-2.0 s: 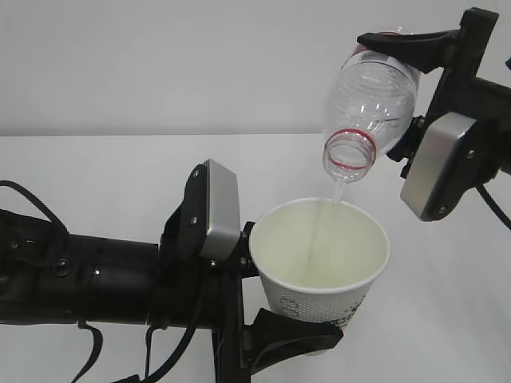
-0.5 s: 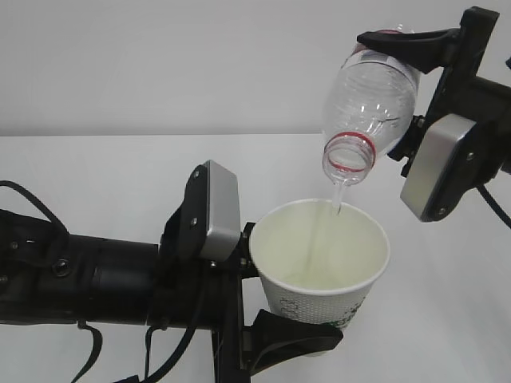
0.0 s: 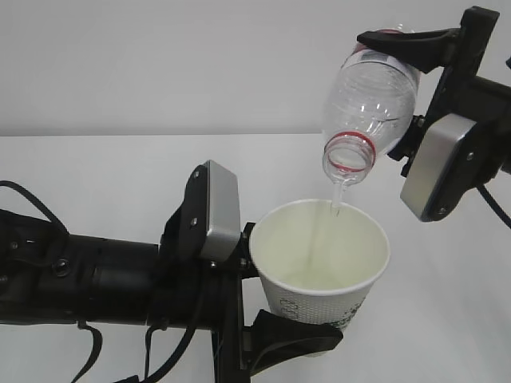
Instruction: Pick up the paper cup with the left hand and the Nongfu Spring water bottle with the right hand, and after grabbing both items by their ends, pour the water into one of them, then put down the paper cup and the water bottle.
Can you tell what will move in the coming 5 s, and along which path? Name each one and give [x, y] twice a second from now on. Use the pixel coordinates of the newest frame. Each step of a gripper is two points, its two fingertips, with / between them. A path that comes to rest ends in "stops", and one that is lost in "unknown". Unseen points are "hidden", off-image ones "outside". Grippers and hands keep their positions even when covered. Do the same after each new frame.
white paper cup: [319, 273] [320, 284] [320, 284] [320, 284] [321, 282] stops
robot's left gripper: [314, 270]/[331, 326] [316, 279]/[330, 339] [316, 279]/[330, 339] [316, 279]/[330, 339] [317, 278]/[332, 337] [317, 278]/[332, 337] stops

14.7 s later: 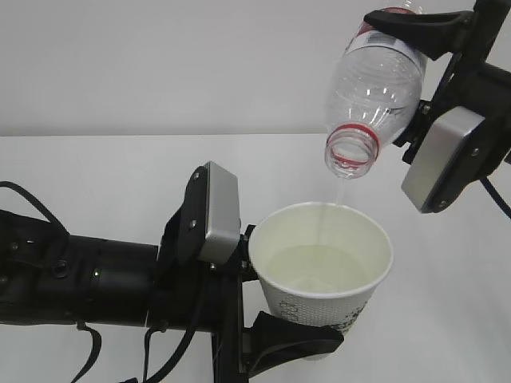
clear plastic water bottle: [378, 84] [377, 84] [377, 84] [377, 83] [378, 82] [379, 80] [383, 74] [386, 67] [390, 60] [397, 49] [401, 42]
robot's right gripper: [354, 81]/[372, 24] [354, 81]/[372, 24] [354, 81]/[372, 24] [354, 80]/[372, 23] [355, 79]/[373, 22] [355, 79]/[374, 22] [353, 77]/[376, 18] [352, 77]/[378, 17] [350, 77]/[380, 17] stops

